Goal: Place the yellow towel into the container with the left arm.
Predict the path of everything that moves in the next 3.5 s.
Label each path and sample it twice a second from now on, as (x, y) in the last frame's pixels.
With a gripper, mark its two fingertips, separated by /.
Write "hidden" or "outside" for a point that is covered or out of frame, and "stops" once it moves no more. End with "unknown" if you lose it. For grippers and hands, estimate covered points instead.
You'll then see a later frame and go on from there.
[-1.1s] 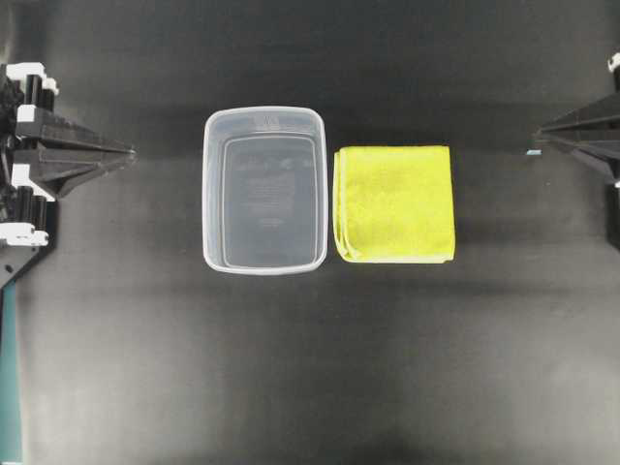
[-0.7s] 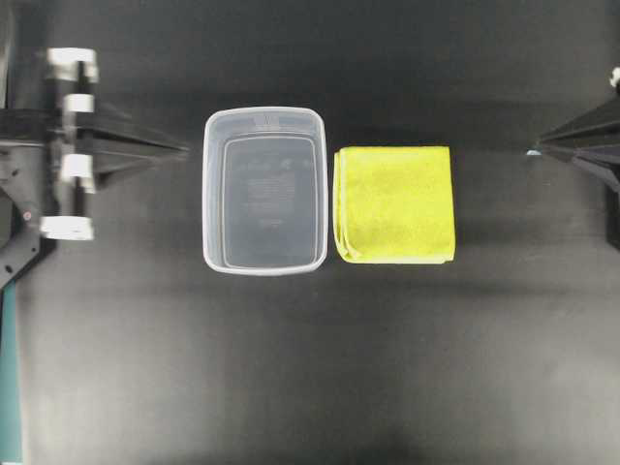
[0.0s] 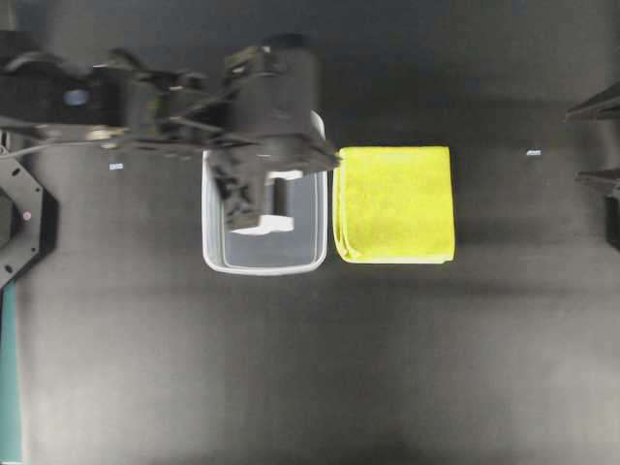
yellow towel: (395, 204) (395, 204) (395, 204) (404, 197) (412, 189) (355, 164) (281, 171) (272, 170)
robot's left gripper: (341, 151)/(341, 160) (401, 126)/(397, 198) (397, 155)/(393, 215) (394, 164)/(389, 220) (407, 202)/(406, 211) (360, 145)/(359, 157) (271, 156)/(270, 167) (266, 146)/(265, 172)
robot's right gripper: (589, 178)/(575, 102) outside/(605, 91) (618, 172)/(603, 94) (618, 165)/(606, 88) outside outside stops

